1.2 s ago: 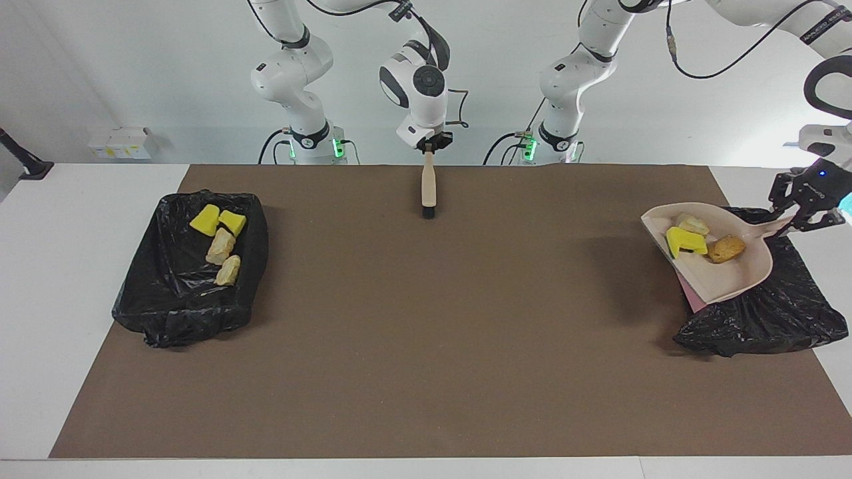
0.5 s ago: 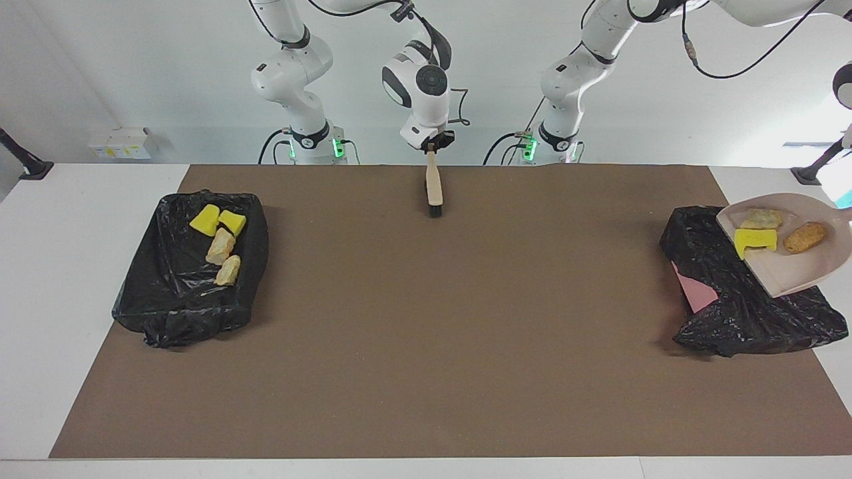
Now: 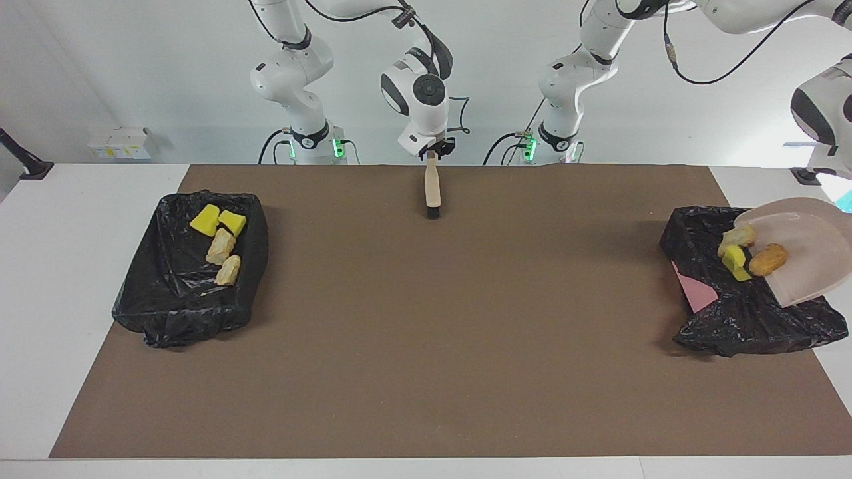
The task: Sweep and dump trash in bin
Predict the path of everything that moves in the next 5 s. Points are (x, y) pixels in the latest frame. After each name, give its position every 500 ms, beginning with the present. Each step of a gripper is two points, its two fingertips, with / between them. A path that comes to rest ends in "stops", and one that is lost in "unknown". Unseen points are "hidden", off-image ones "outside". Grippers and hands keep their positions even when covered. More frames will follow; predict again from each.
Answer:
beige dustpan: (801, 249) (818, 231) (800, 222) (727, 236) (665, 256) (610, 266) (540, 273) (475, 294) (446, 297) stops
ridged croissant piece: (736, 238) (702, 238) (702, 238) hidden hidden (702, 238) stops
orange-brown bread roll: (768, 259) (735, 294) (739, 305) stops
robot's left gripper: outside outside outside (789, 180)/(802, 190) (690, 199)/(705, 205) (611, 206)/(625, 209) (530, 217)/(544, 218) (460, 246)/(472, 246) (438, 254)/(460, 255) (487, 276)/(524, 272) (557, 274)/(597, 273)
robot's right gripper: (423, 159)/(439, 158) (415, 165)/(435, 166) (353, 174)/(387, 177) (280, 160)/(323, 164) (231, 166)/(279, 176) (220, 168)/(265, 179) stops

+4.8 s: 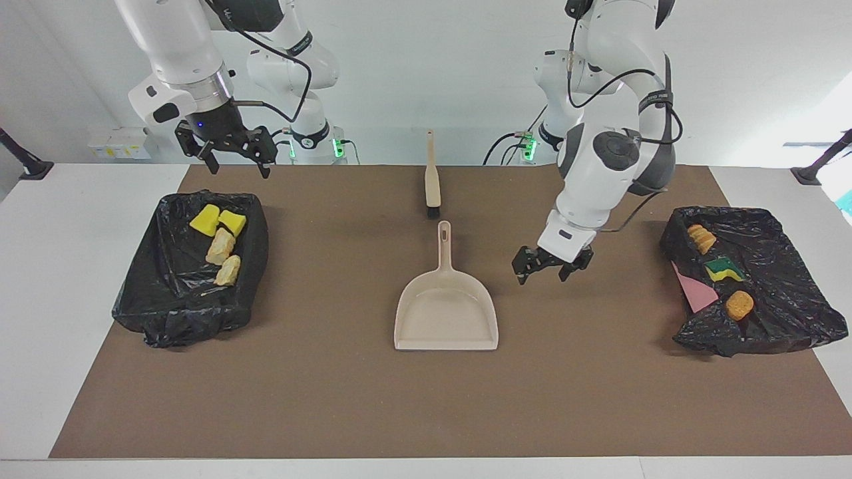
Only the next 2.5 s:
robot's left gripper: (523, 281)/(561, 278) (603, 252)/(645, 253) (635, 210)/(680, 212) (645, 184)/(691, 188) (647, 170)/(694, 174) (648, 170)/(695, 174)

